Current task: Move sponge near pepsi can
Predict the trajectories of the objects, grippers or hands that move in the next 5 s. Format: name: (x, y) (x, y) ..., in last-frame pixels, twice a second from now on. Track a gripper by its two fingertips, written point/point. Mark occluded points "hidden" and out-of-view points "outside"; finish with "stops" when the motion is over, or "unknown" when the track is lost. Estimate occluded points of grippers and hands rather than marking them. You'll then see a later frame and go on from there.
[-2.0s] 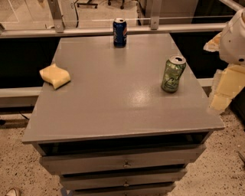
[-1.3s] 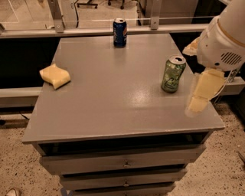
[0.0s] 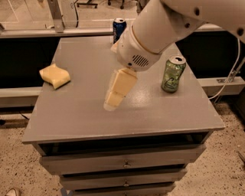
yellow sponge: (55, 76) (55, 76) (55, 76) (55, 76) (55, 76) (55, 76) (54, 74) (64, 65) (74, 57) (85, 54) (101, 53)
robot gripper: (108, 109)/(112, 49) (83, 106)/(95, 55) (59, 104)/(78, 60) (52, 98)/(71, 62) (46, 92)/(65, 64) (44, 86)/(60, 66) (49, 80)/(58, 70) (60, 72)/(67, 61) (71, 64)/(78, 53) (82, 61)/(89, 51) (96, 59)/(104, 49)

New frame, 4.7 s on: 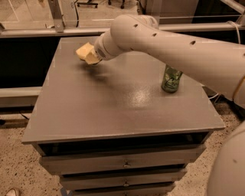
yellow sponge: (89, 53) (106, 54) (124, 54) (129, 51) (130, 50) stops
robot gripper: (85, 60)/(93, 50) (101, 59)/(109, 49) (118, 58)/(126, 49) (123, 55)/(131, 46) (124, 54)/(132, 45) (124, 54)/(132, 45) (123, 54)/(132, 46) (118, 57)/(133, 44) (117, 56)/(138, 38) (121, 50)/(143, 34) (129, 44)/(149, 30)

